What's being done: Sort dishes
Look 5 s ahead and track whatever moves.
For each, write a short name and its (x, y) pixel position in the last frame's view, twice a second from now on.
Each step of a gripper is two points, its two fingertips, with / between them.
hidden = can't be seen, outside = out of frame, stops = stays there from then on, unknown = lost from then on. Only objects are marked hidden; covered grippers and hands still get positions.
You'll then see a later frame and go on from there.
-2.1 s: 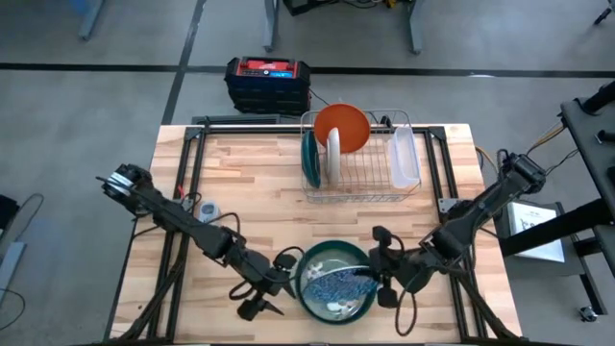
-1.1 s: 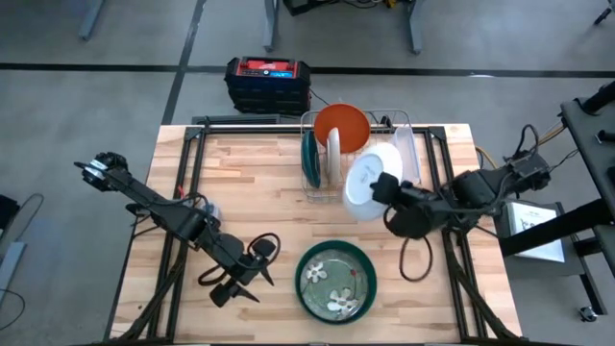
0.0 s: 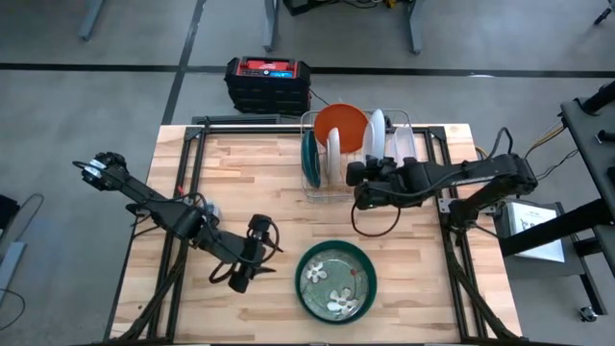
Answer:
blue patterned plate with white underside: (374, 141) (365, 143) (359, 145) (359, 147) (358, 147) (357, 146) (358, 151) (358, 154) (352, 154) stops
robot's right gripper: (368, 156)/(366, 156) (359, 156)/(358, 156) (352, 156)/(351, 156) (354, 159)/(353, 159) (350, 160)/(349, 160) (352, 156)/(350, 156) (353, 162)/(351, 162) (355, 165)/(352, 165) (353, 164)/(348, 163) (357, 159)/(348, 157) (361, 156)/(352, 151)

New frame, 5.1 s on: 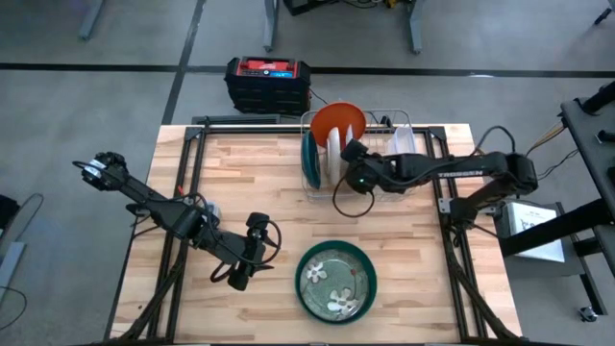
robot's left gripper: (280, 249)/(274, 267) (280, 249)/(274, 267) (280, 250)/(275, 267) (280, 250)/(275, 267) (280, 250)/(275, 267) (280, 249)/(274, 267) (280, 249)/(274, 267) (280, 249)/(274, 267) (286, 249)/(281, 266) (294, 268)/(288, 285) (298, 281)/(291, 296)
robot's right gripper: (363, 155)/(355, 150) (356, 151)/(355, 141) (344, 151)/(346, 141) (343, 148)/(343, 147) (352, 144)/(352, 144) (364, 143)/(364, 143) (369, 143)/(369, 143) (374, 138)/(374, 138) (385, 168)/(385, 168) (390, 232)/(390, 232) (377, 267)/(377, 267)

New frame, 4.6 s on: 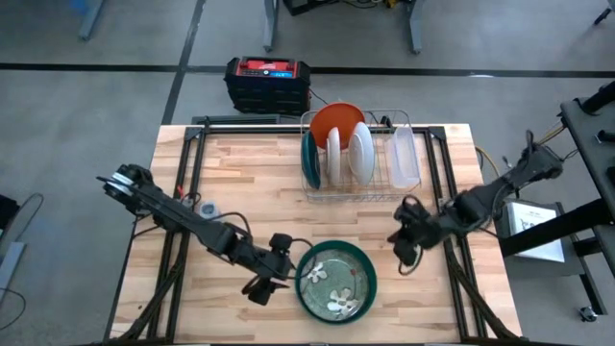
grey-green floral plate: (334, 284) (334, 284) (334, 284) (334, 284) (336, 284) (334, 284) (330, 285) (335, 281) (339, 277) (347, 243) (380, 170)
robot's left gripper: (295, 270)/(289, 286) (298, 281)/(291, 297) (300, 283)/(293, 298) (303, 282)/(296, 297) (306, 282)/(299, 296) (310, 287)/(302, 301) (309, 288)/(302, 302) (310, 284)/(302, 299) (308, 284)/(301, 299) (301, 283)/(292, 298) (291, 242)/(285, 260)
robot's right gripper: (388, 241)/(388, 241) (375, 271)/(375, 271) (372, 276)/(375, 272) (364, 282)/(370, 275) (360, 282)/(367, 276) (351, 281)/(357, 275) (349, 271)/(350, 270) (357, 264)/(357, 264) (359, 258)/(359, 258) (366, 234)/(366, 234) (416, 155)/(416, 155)

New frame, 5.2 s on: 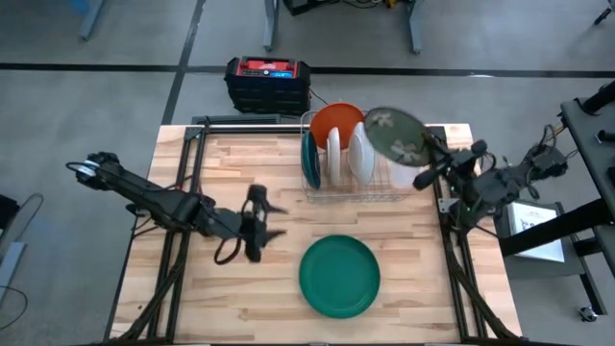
grey-green floral plate: (399, 136) (397, 134) (395, 132) (393, 129) (388, 132) (384, 135) (383, 134) (365, 143) (378, 138) (373, 138) (380, 127)
robot's left gripper: (290, 216)/(287, 233) (276, 162)/(283, 178) (275, 156)/(282, 171) (280, 162)/(286, 178) (280, 162)/(286, 178) (288, 174)/(292, 191) (290, 173)/(295, 190) (294, 175)/(298, 192) stops
robot's right gripper: (430, 138)/(430, 138) (437, 124)/(438, 124) (430, 126)/(430, 126) (418, 128)/(419, 128) (419, 127)/(419, 127) (413, 131)/(413, 131) (420, 125)/(420, 125) (389, 142)/(389, 142) (384, 151)/(384, 151) (375, 156)/(375, 156) (405, 115)/(405, 115)

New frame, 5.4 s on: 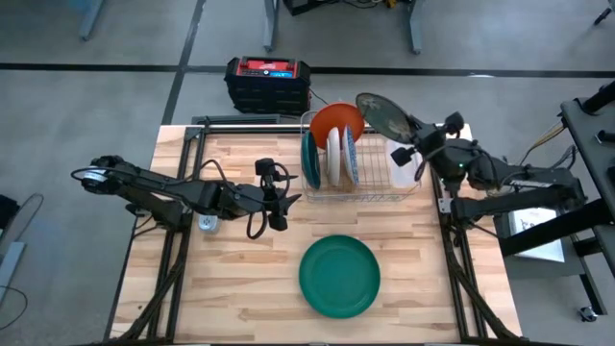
grey-green floral plate: (386, 118) (379, 116) (376, 115) (374, 114) (377, 116) (380, 118) (383, 119) (382, 124) (381, 128) (380, 133) (381, 118)
robot's right gripper: (410, 117)/(410, 117) (402, 113)/(402, 112) (399, 103)/(399, 103) (393, 105)/(393, 105) (389, 107)/(389, 107) (391, 110)/(391, 110) (397, 106)/(397, 106) (397, 110)/(397, 109) (387, 121)/(387, 121) (390, 118)/(390, 118) (397, 100)/(397, 100)

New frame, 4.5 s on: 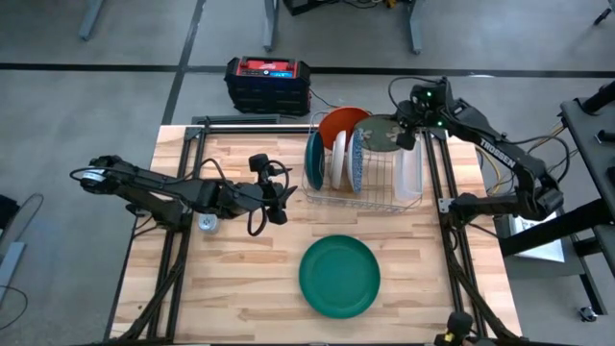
grey-green floral plate: (380, 133) (381, 118) (380, 126) (369, 159) (361, 172) (352, 181) (343, 191) stops
robot's right gripper: (390, 118)/(390, 118) (397, 100)/(397, 100) (400, 113)/(400, 113) (393, 144)/(393, 144) (384, 160)/(384, 160) (371, 168)/(371, 168) (361, 179)/(361, 179) (355, 185)/(355, 183) (358, 185)/(361, 174) (372, 182)/(378, 167) (386, 215)/(388, 206)

